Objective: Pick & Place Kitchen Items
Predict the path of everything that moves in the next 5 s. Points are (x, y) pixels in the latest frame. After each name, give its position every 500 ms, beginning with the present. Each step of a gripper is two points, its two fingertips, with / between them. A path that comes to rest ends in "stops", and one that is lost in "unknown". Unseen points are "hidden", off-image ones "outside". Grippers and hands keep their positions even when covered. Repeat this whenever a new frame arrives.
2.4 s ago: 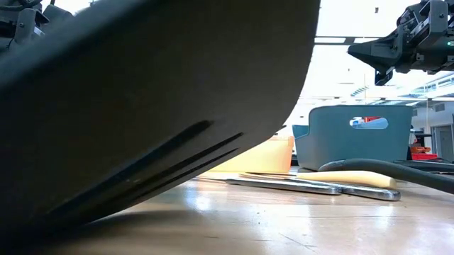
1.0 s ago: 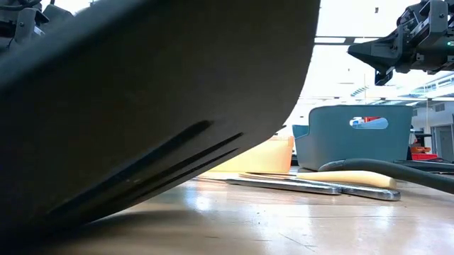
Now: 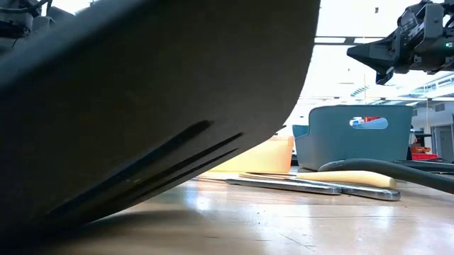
robot's left gripper: (122, 73)/(122, 72) (122, 73)/(122, 72) (124, 75)/(123, 74) (124, 75)/(123, 74) (124, 75)/(123, 74) (120, 57)/(119, 56) (133, 13)/(131, 6) (155, 48)/(149, 41) (110, 92)/(90, 82) (73, 108)/(29, 93) (39, 164)/outside
robot's right gripper: (346, 53)/(346, 53) (347, 49)/(346, 49) (347, 47)/(346, 47) (343, 55)/(343, 55) (335, 56)/(335, 56) stops

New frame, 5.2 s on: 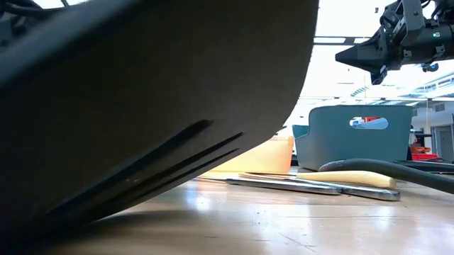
robot's left gripper: (52, 167)/(2, 167) (48, 195)/outside (42, 192)/(15, 197) (74, 103)/(52, 99) outside (86, 4)/outside (100, 17)/(95, 10) (128, 12)/(128, 18) (134, 50)/(130, 55) (123, 57)/(116, 61) (128, 68)/(120, 71)
robot's right gripper: (334, 57)/(334, 58) (334, 58)/(334, 59) (333, 62)/(332, 62) (332, 59)/(332, 60) (331, 61)/(331, 61) (330, 62)/(329, 63) stops

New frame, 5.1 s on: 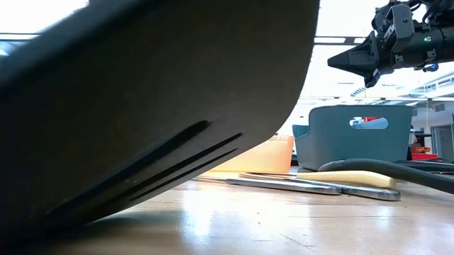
robot's left gripper: (129, 71)/(121, 75) (135, 91)/(126, 93) (132, 105)/(123, 106) (137, 110)/(127, 111) (135, 116)/(125, 117) (133, 126)/(122, 127) (139, 104)/(123, 107) (141, 3)/(137, 3) outside (121, 34)/(121, 34) (127, 65)/(127, 65)
robot's right gripper: (326, 62)/(326, 63) (326, 62)/(326, 63) (326, 63)/(326, 63) (326, 62)/(326, 63) (326, 62)/(326, 63) (326, 63)/(326, 64) (326, 63)/(326, 64) (326, 60)/(326, 61) (326, 58)/(325, 59) (326, 57)/(326, 58) (323, 49)/(322, 50)

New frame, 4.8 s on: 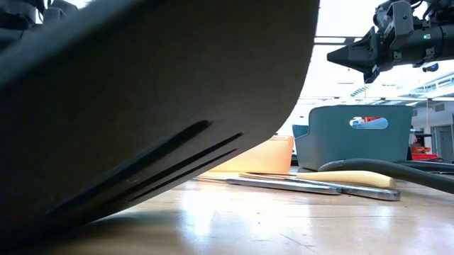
cream-handled knife: (328, 178) (328, 178) (328, 178) (328, 178) (328, 178) (327, 178) (324, 178) (322, 178) (321, 178) (322, 178) (309, 147)
robot's right gripper: (326, 57)/(326, 58) (300, 58)/(300, 59) (287, 99)/(288, 101) (299, 134)/(307, 140) (323, 152)/(329, 156) (328, 153)/(334, 158) (330, 175)/(337, 176) (309, 157)/(315, 160) (320, 160)/(327, 162) (341, 189)/(349, 189) (337, 188)/(341, 187)

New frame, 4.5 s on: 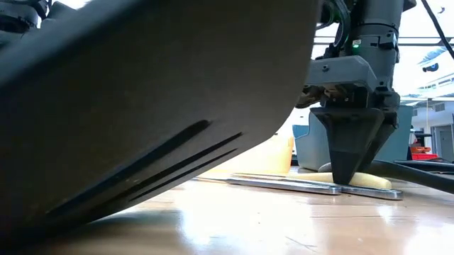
cream-handled knife: (322, 178) (309, 147) (295, 116) (309, 60) (318, 25) (320, 23) (322, 20) (323, 18) hidden hidden hidden
robot's right gripper: (341, 189)/(349, 189) (337, 188)/(341, 187) (291, 118)/(293, 121) (279, 3)/(278, 11) (328, 40)/(326, 47) (341, 42)/(339, 47) (345, 36)/(343, 42) (298, 18)/(301, 21) (255, 68)/(259, 71) (251, 111)/(256, 112) (249, 134)/(255, 136)

